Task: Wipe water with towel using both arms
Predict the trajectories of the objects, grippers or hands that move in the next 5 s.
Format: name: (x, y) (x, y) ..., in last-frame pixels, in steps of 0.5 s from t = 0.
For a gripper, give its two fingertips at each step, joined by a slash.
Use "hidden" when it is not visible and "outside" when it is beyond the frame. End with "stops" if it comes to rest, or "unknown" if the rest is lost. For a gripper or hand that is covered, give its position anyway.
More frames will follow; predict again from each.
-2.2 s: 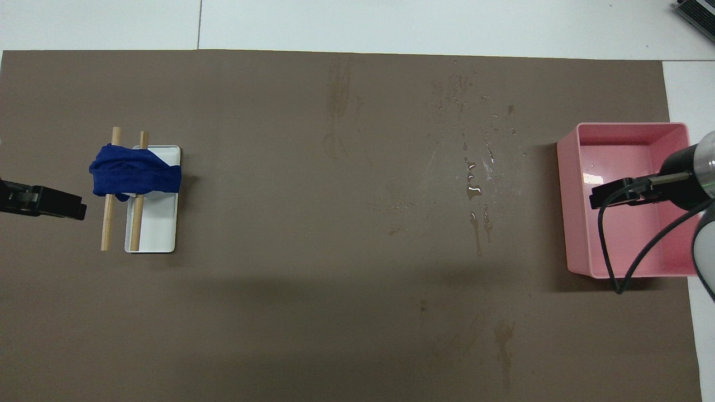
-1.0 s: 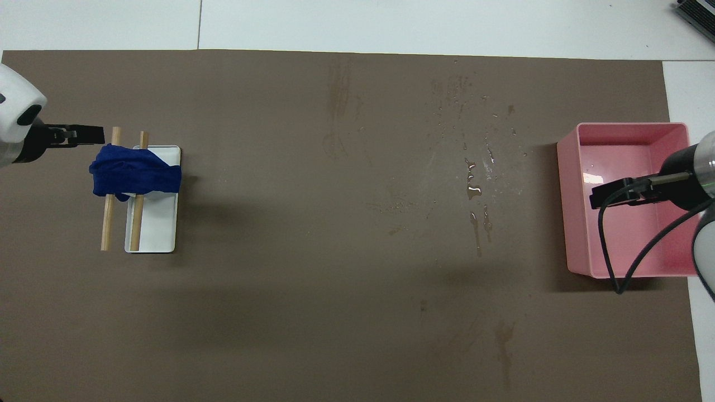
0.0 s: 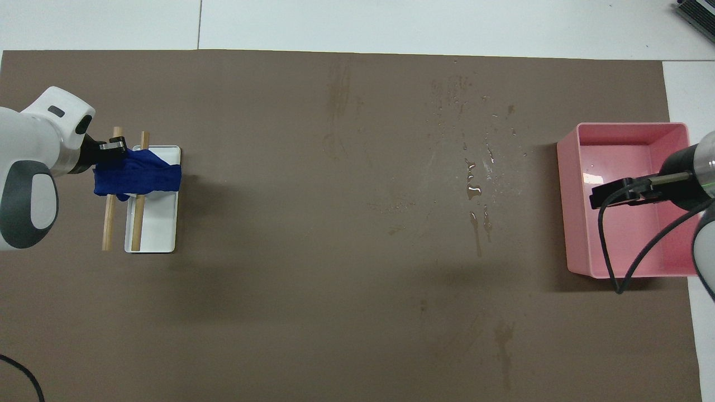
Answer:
blue towel: (135, 173) (133, 171) (129, 167) (158, 157) (292, 130) (379, 143) (399, 137) (403, 135) (404, 136) (406, 161) (409, 194)
robot's left gripper: (121, 152)/(103, 157) (112, 151)/(102, 153) (109, 144)/(102, 147) (175, 129)/(172, 137) (285, 107)/(287, 116) (365, 126)/(368, 134) (377, 110)/(382, 120) (395, 115)/(399, 125) (393, 119)/(398, 128) (384, 106)/(401, 142) (345, 95)/(364, 156)
robot's right gripper: (651, 196)/(594, 202) (651, 196)/(594, 202) (650, 198)/(594, 203) (606, 214)/(556, 199) (502, 194)/(475, 147) (420, 152)/(424, 91) (418, 153)/(426, 94) (395, 169)/(398, 112) (393, 150)/(394, 124) (387, 154)/(387, 141) (405, 199)/(400, 190)

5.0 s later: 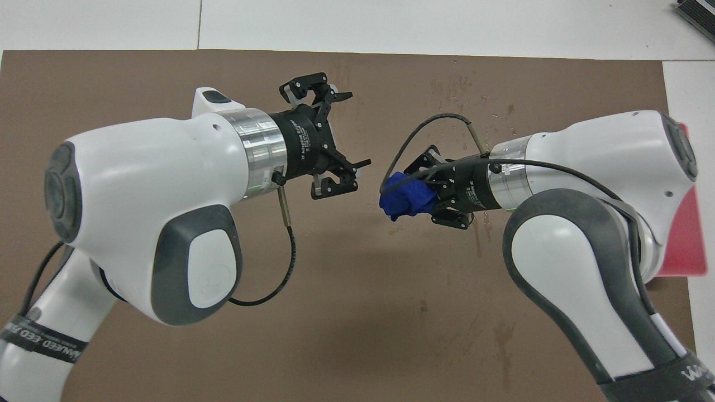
blue towel: (409, 197) (493, 242) (491, 240) (489, 237) (487, 235) (485, 217) (472, 182) (460, 151) (451, 123) (446, 106) (471, 105)
robot's left gripper: (339, 94)/(357, 155) (233, 86)/(227, 145) (201, 96)/(178, 147) (201, 96)/(178, 147) (193, 102)/(164, 147) (193, 102)/(164, 147) (192, 106)/(159, 149) (128, 113)/(88, 146) (93, 152)/(32, 149) (84, 159)/(21, 148) (83, 165)/(20, 154)
robot's right gripper: (408, 201)/(402, 192) (491, 247)/(482, 244) (488, 272)/(479, 269) (493, 267)/(485, 264) (492, 238)/(484, 236) (488, 212)/(481, 210) (474, 174)/(467, 172) (462, 145)/(454, 143) (454, 116)/(447, 115) (444, 95)/(436, 93) (474, 93)/(465, 92)

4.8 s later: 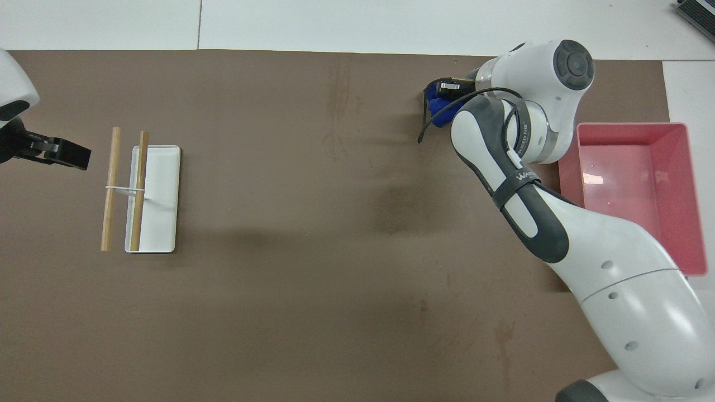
blue towel: (447, 105) (497, 106) (625, 145) (668, 184) (608, 214) stops
robot's left gripper: (81, 161)/(17, 150) (81, 169)/(19, 160) (66, 175)/(1, 167) (75, 176)/(12, 169) stops
robot's right gripper: (449, 97)/(441, 96) (502, 105)/(492, 104) (632, 139)/(622, 140) (678, 179)/(666, 182) (705, 180)/(663, 192) outside/(697, 216) (710, 200)/(654, 217) (673, 188)/(614, 205) (671, 189)/(612, 201) stops

